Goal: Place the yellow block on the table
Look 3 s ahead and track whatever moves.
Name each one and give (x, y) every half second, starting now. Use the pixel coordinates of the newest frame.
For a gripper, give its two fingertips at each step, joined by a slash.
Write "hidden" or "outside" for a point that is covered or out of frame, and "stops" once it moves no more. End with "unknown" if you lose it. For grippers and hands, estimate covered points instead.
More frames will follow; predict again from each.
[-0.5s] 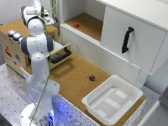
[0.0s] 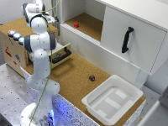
yellow block: hidden hidden hidden hidden (64, 50) (70, 59) (74, 64)
gripper: (44, 28)/(38, 30) (42, 28)/(39, 29) (48, 29)/(45, 29) (60, 36)/(57, 35) (67, 48)/(65, 46) (73, 57)/(71, 55) (78, 63)/(76, 61)

